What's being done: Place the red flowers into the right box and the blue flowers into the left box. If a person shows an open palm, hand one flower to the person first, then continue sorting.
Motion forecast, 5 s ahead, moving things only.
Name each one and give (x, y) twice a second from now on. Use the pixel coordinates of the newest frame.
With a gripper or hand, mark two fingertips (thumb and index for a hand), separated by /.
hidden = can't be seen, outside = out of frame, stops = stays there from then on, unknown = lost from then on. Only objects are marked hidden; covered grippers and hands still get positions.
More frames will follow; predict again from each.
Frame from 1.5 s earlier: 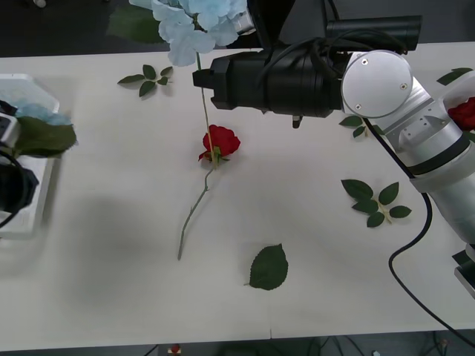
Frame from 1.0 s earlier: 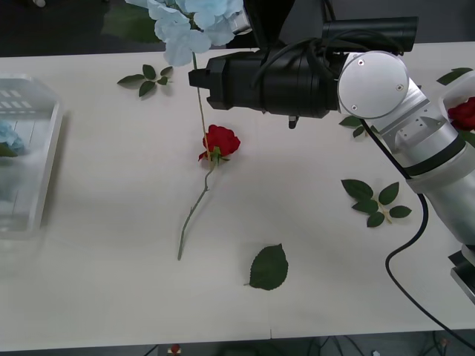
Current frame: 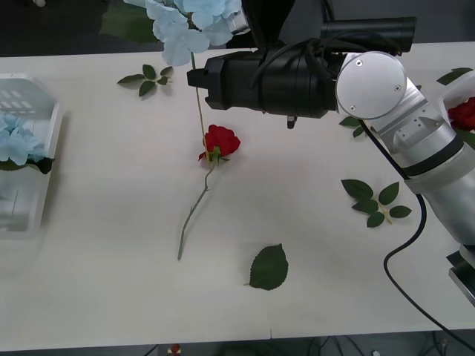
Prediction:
light blue flower: (186, 43) (185, 43) (185, 43) (184, 42) (180, 41) (176, 40) (170, 38) (159, 35) (154, 33) stops
robot's left gripper: outside (30, 133)/outside (178, 164)/(152, 160) (229, 143)/(202, 137) (214, 132)/(214, 132) (213, 130)/(213, 130) (206, 127)/(206, 127) (196, 119)/(196, 119) stops
robot's right gripper: (189, 74)/(189, 74) (188, 74)/(189, 74) (188, 73)/(188, 73) (188, 74)/(188, 74) (187, 73)/(188, 73) (179, 71)/(193, 68) (174, 81)/(207, 73) (251, 102)/(271, 88) (292, 118)/(303, 96) stops

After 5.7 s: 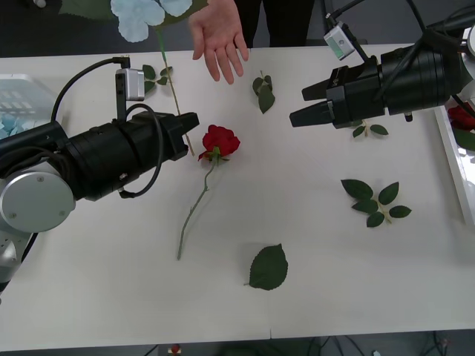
light blue flower: (153, 33) (153, 33) (153, 33) (133, 31) (108, 29) (65, 28) (7, 6) hidden hidden hidden hidden
human hand: (194, 59)/(217, 81) (196, 59)/(217, 80) (195, 60)/(216, 81) (193, 60)/(214, 80) (191, 59)/(212, 80) (189, 58)/(210, 79) stops
robot's left gripper: (195, 117)/(195, 117) (195, 117)/(195, 117) (195, 117)/(195, 117) (195, 117)/(195, 117) (178, 110)/(178, 110) (108, 91)/(108, 91) outside outside outside outside outside

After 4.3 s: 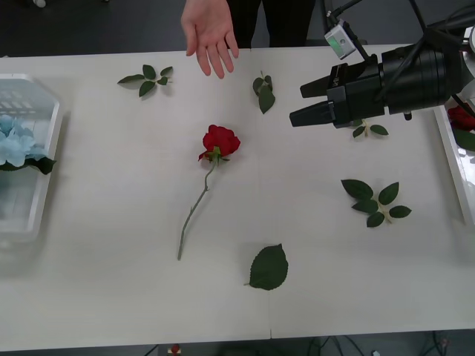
red rose with stem: (209, 177) (209, 177) (209, 177) (209, 177) (209, 177) (209, 177) (209, 177) (209, 177) (213, 177) (219, 132) (220, 77)
human hand: (188, 56)/(208, 76) (189, 56)/(209, 76) (190, 57)/(210, 77) (191, 57)/(211, 77) (193, 58)/(212, 77) (194, 59)/(213, 78) (195, 58)/(214, 77) (197, 57)/(215, 75) (198, 55)/(217, 73) (194, 55)/(212, 74) (193, 55)/(211, 73)
robot's left gripper: outside outside outside (41, 194)/(9, 181) (145, 199)/(112, 182) (194, 212)/(163, 192) (204, 219)/(174, 197) (202, 219)/(181, 202) (193, 209)/(193, 209) (204, 190)/(204, 190) (213, 103)/(213, 103)
robot's right gripper: (291, 116)/(300, 92) (291, 116)/(300, 92) (291, 116)/(300, 92) (292, 116)/(300, 91) (297, 116)/(305, 91) (303, 119)/(311, 93) stops

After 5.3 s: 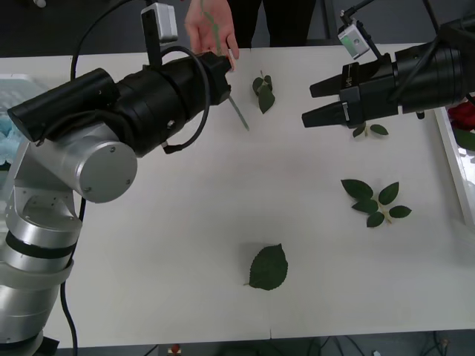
red rose with stem: (218, 46) (259, 44) (267, 40) (265, 39) (265, 39) (267, 39) (272, 38) (296, 37) hidden hidden hidden
human hand: (195, 55)/(215, 72) (200, 43)/(215, 56) (202, 43)/(216, 57) (202, 42)/(215, 55) (201, 42)/(214, 56) (201, 42)/(214, 55) (202, 42)/(215, 54) (205, 38)/(220, 51) outside outside outside
robot's left gripper: (226, 59)/(226, 59) (265, 48)/(264, 49) (273, 44)/(273, 44) (271, 43)/(270, 43) (271, 42)/(270, 43) (283, 39)/(259, 46) (296, 35)/(249, 49) stops
robot's right gripper: (303, 117)/(310, 91) (301, 112)/(309, 88) (285, 113)/(290, 90) (270, 109)/(274, 95) (266, 101)/(266, 101) (266, 100)/(266, 99) (266, 100)/(266, 99) (282, 84)/(282, 84) (307, 31)/(308, 31) outside outside

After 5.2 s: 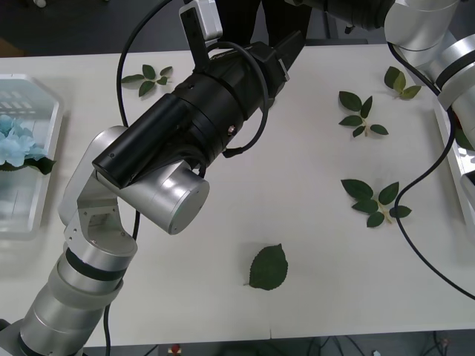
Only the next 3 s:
robot's right gripper: outside outside (304, 33)/(316, 13) (363, 92)/(363, 70) (376, 107)/(372, 84) (373, 101)/(371, 78) (378, 109)/(377, 84)

